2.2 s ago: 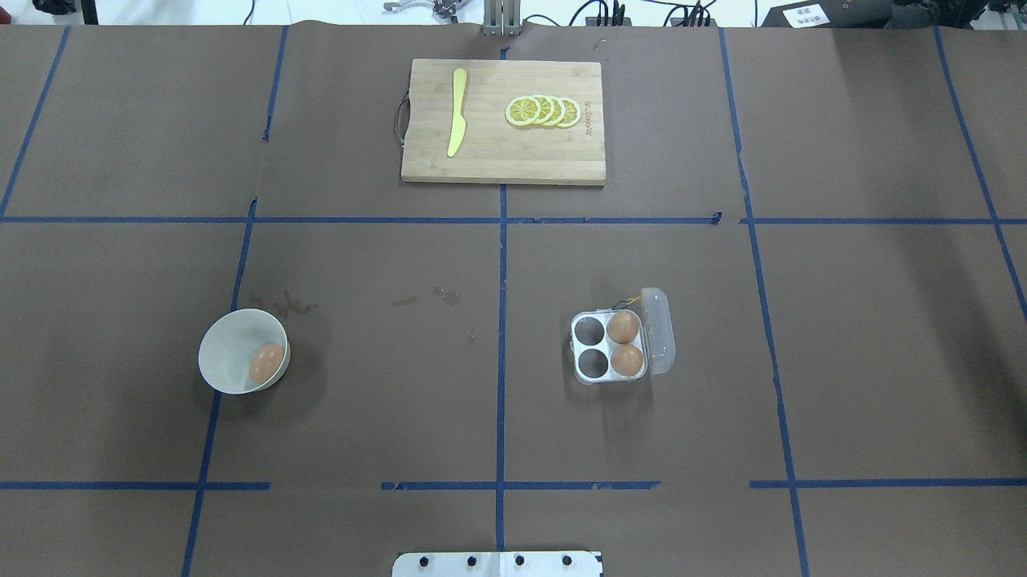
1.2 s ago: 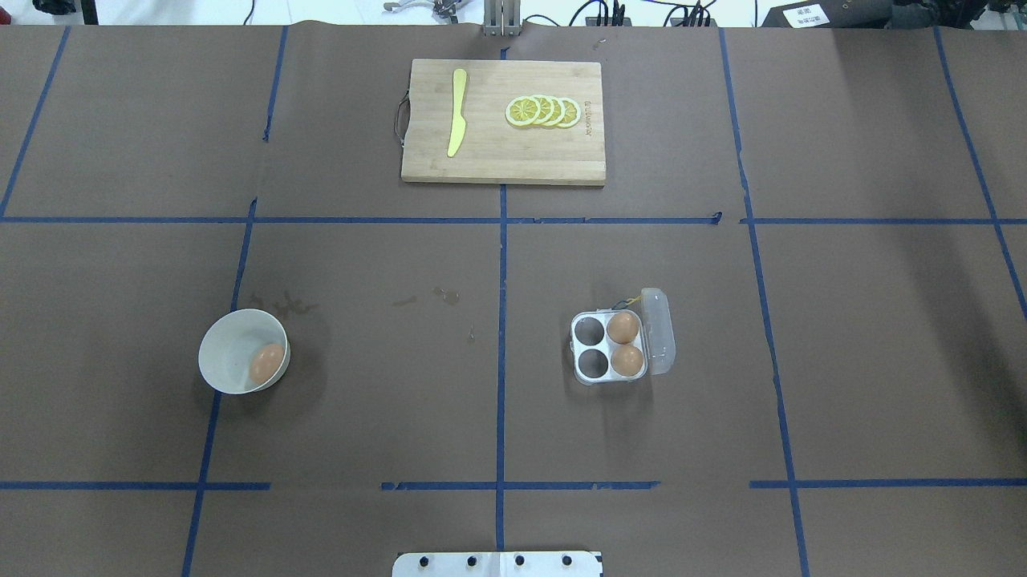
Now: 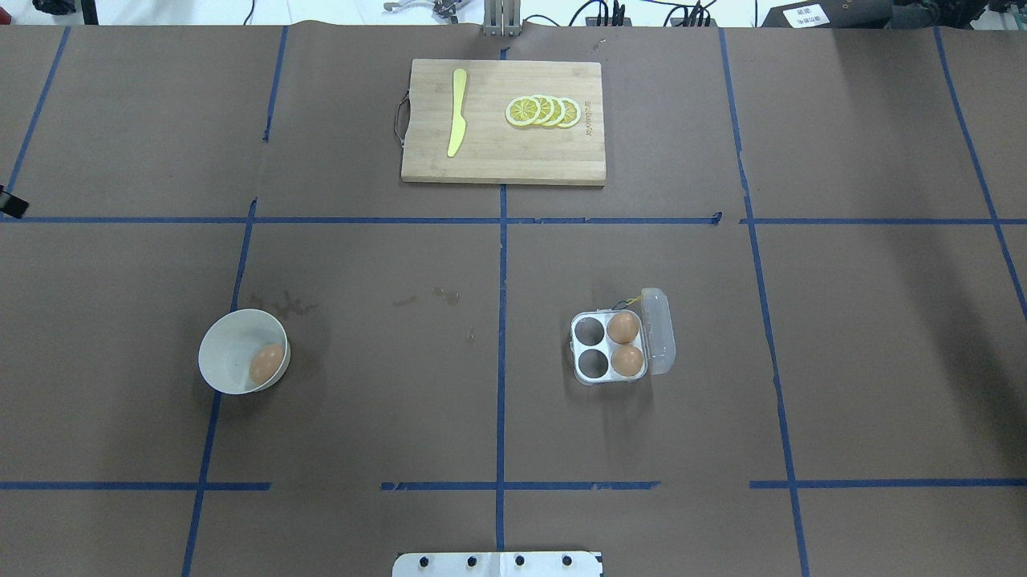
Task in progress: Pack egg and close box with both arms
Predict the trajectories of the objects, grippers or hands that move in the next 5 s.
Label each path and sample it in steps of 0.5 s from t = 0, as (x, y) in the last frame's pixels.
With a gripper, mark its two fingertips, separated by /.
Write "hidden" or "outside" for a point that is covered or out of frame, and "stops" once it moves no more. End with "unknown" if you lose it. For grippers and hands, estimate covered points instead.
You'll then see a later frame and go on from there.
robot's left gripper: outside/(18, 211) (138, 252)/(179, 266) (192, 293)/(225, 307) (212, 335)/(244, 343) (231, 350)/(258, 357) (239, 351)/(266, 358) (245, 351)/(270, 357) (246, 353)/(271, 359) (252, 354)/(277, 360) stops

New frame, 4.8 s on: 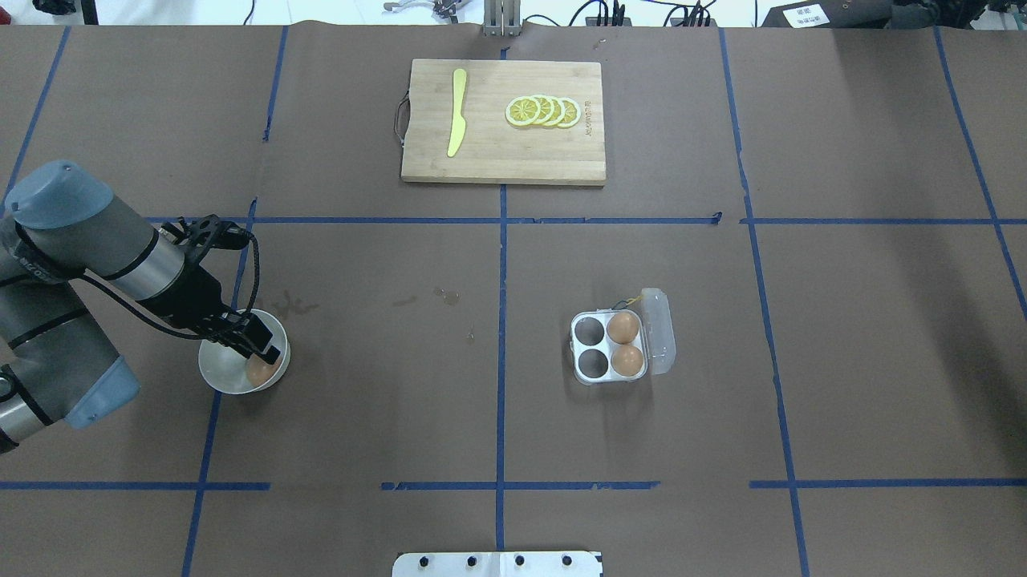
brown egg: (260, 369) (259, 370) (260, 373) (250, 344) (269, 299) (393, 307) (521, 316) (578, 330) (593, 348) (596, 359) (595, 362)
robot's left gripper: (256, 354)/(277, 359) (257, 359)/(279, 364) (261, 364)/(281, 369) (250, 337)/(270, 342) (264, 294)/(286, 297) (413, 292)/(439, 295) (533, 304)/(562, 307) (571, 321)/(601, 324) (580, 336)/(610, 339) (584, 345)/(615, 347) (583, 347)/(616, 349)

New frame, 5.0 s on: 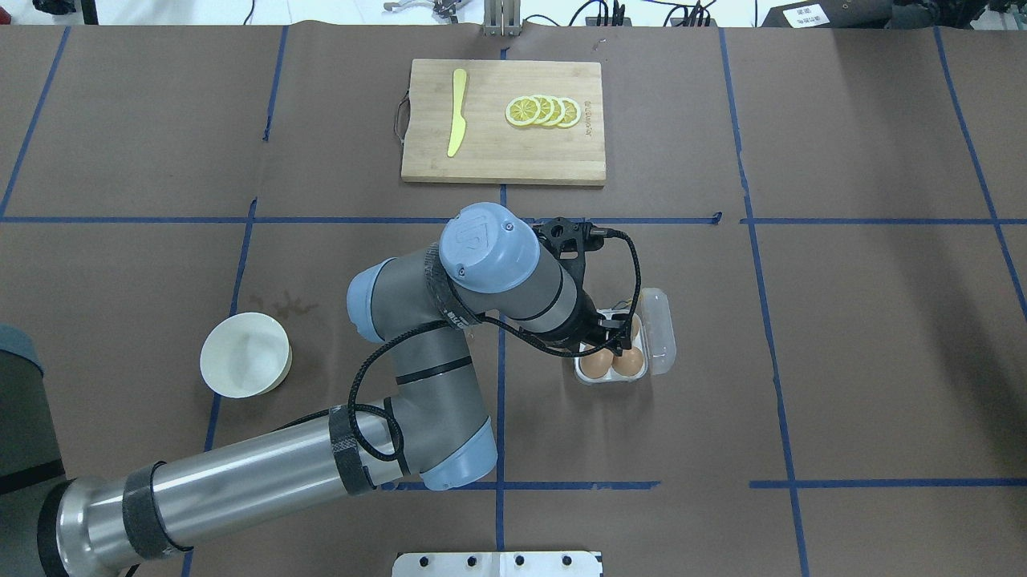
robot's left gripper: (582, 347)/(617, 349) (565, 340)/(626, 343) (476, 294)/(532, 297) (355, 242)/(406, 251) (310, 222)/(360, 231) (290, 199)/(340, 209) (215, 193)/(263, 206) (77, 173)/(126, 192) outside outside outside
robot's right gripper: outside outside (921, 202)/(973, 205) (766, 249)/(814, 260) (686, 290)/(696, 292) (592, 305)/(592, 305) (637, 247)/(637, 247) (806, 194)/(806, 194) (972, 179)/(1006, 182) outside outside

